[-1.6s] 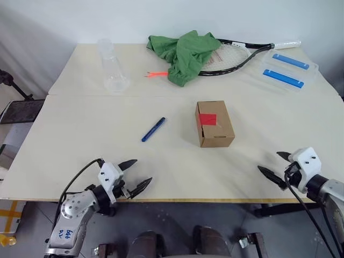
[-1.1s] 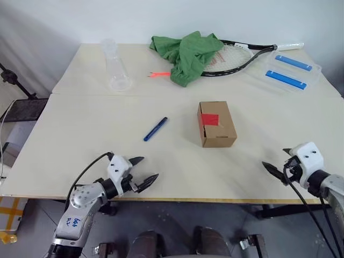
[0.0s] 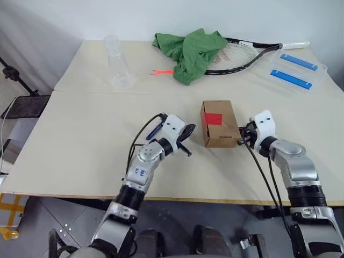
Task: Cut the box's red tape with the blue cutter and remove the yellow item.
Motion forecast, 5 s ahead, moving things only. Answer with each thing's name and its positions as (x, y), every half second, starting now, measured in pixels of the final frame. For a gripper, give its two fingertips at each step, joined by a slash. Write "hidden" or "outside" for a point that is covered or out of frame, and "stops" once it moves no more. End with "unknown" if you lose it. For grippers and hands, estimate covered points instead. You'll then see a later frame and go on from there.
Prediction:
cardboard box with red tape: (220, 124) (215, 129) (210, 135) (207, 137) (207, 141) (211, 148) (218, 152) (225, 156) (222, 156) stops
left gripper: (194, 124)/(196, 126) (182, 131)/(183, 132) (170, 138)/(171, 139) (175, 154)/(176, 155) (184, 148)/(184, 149) (186, 138)/(186, 140) (195, 135)/(196, 137) (205, 132)/(206, 133) (173, 119)/(181, 127) (139, 116)/(152, 129) (136, 119)/(150, 134)
right gripper: (235, 129)/(235, 131) (235, 118)/(235, 120) (235, 108)/(234, 110) (230, 105)/(229, 107) (228, 126)/(227, 128) (240, 149)/(239, 151) (247, 158)/(246, 160) (253, 168)/(253, 170) (262, 143)/(255, 155) (249, 125)/(239, 145) (241, 119)/(230, 141)

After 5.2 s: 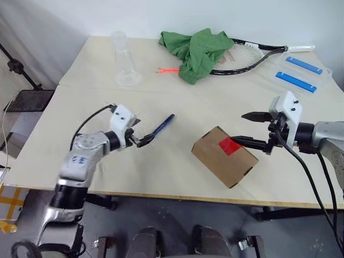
blue cutter: (158, 127) (159, 127) (160, 127) (160, 126) (149, 150) (142, 171) (144, 173) (146, 175) (148, 174) (152, 164) (156, 143)
left gripper: (141, 120)/(155, 135) (147, 123)/(157, 134) (153, 126)/(158, 132) (158, 128)/(159, 131) (146, 150)/(146, 154) (137, 169)/(137, 174) (140, 171)/(140, 176) (142, 173)/(142, 178) (144, 172)/(144, 178) (146, 164)/(146, 168) (151, 143)/(152, 148)
right gripper: (241, 117)/(230, 138) (243, 119)/(231, 140) (246, 120)/(233, 141) (246, 122)/(233, 142) (203, 144)/(198, 156) (165, 168)/(166, 171) (160, 171)/(161, 174) (155, 173)/(155, 176) (151, 172)/(151, 176) (161, 159)/(161, 162) (181, 113)/(177, 127)

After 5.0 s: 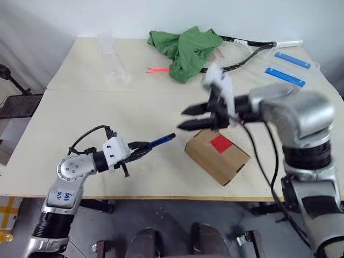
cardboard box with red tape: (220, 156) (220, 156) (220, 156) (220, 156) (220, 156) (220, 156) (220, 156) (222, 156) (224, 157) (225, 157) (228, 157)
blue cutter: (156, 143) (171, 127) (175, 126) (176, 125) (176, 118) (199, 104) (228, 91) (235, 104) (242, 118) (249, 130) (253, 131)
left gripper: (151, 143)/(152, 148) (166, 129)/(168, 134) (171, 126)/(173, 132) (171, 126)/(174, 131) (162, 122)/(172, 137) (178, 121)/(190, 139) (199, 126)/(207, 139) (204, 133)/(210, 141) (209, 139)/(212, 144) (213, 144)/(213, 146) (217, 142)/(217, 144)
right gripper: (181, 113)/(177, 127) (175, 116)/(177, 119) (171, 122)/(173, 125) (175, 124)/(176, 126) (179, 115)/(180, 117) (203, 102)/(204, 105) (231, 91)/(232, 94) (237, 104)/(238, 108) (244, 118)/(243, 121) (247, 129)/(246, 133) (251, 131)/(249, 135)

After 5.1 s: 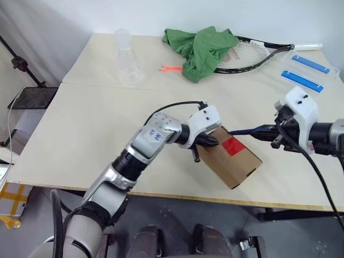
blue cutter: (254, 131) (261, 135) (262, 140) (265, 145) (262, 144) (269, 151) (260, 144) (268, 153) (280, 160) (284, 144) (290, 156)
left gripper: (218, 142)/(218, 144) (221, 142)/(222, 145) (222, 143)/(222, 145) (223, 143)/(223, 145) (221, 143)/(222, 145) (221, 143)/(222, 145) (221, 141)/(221, 143) (222, 142)/(223, 144) (223, 142)/(223, 144) (222, 138)/(222, 140) (217, 129)/(217, 131)
right gripper: (252, 131)/(250, 135) (259, 135)/(257, 139) (264, 143)/(262, 148) (269, 149)/(266, 154) (266, 149)/(262, 154) (275, 156)/(271, 161) (263, 148)/(260, 153) (275, 157)/(271, 163) (287, 166)/(284, 171) (289, 150)/(287, 155) (278, 155)/(276, 157)

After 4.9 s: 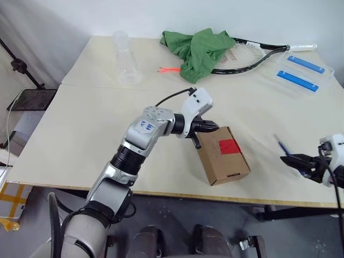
cardboard box with red tape: (223, 156) (223, 156) (223, 156) (209, 154) (190, 151) (188, 150) (192, 150) (192, 150) (193, 150) stops
left gripper: (219, 126)/(219, 128) (208, 138)/(209, 140) (198, 149)/(198, 151) (188, 144)/(188, 146) (174, 138)/(175, 140) (167, 133)/(168, 135) (172, 127)/(172, 129) (185, 133)/(185, 135) (188, 137)/(188, 139) (187, 139)/(187, 141) (187, 135)/(187, 137)
right gripper: (282, 156)/(280, 158) (262, 151)/(261, 153) (243, 147)/(243, 149) (225, 147)/(225, 149) (208, 147)/(208, 149) (212, 137)/(210, 141) (224, 121)/(214, 129) (218, 119)/(204, 129) (217, 118)/(202, 130) (217, 117)/(203, 130) (222, 123)/(207, 133)

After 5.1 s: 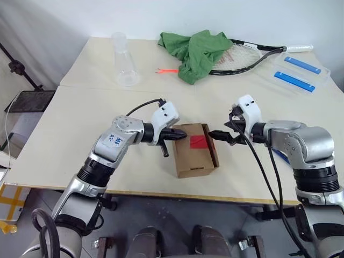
right gripper: (224, 124)/(208, 133) (227, 135)/(216, 147) (214, 137)/(208, 143) (201, 138)/(200, 140) (202, 141)/(202, 142) (205, 138)/(205, 140) (215, 125)/(214, 126) (211, 131)/(211, 133) (208, 138)/(208, 139) (204, 143)/(204, 145) (205, 140)/(204, 141)

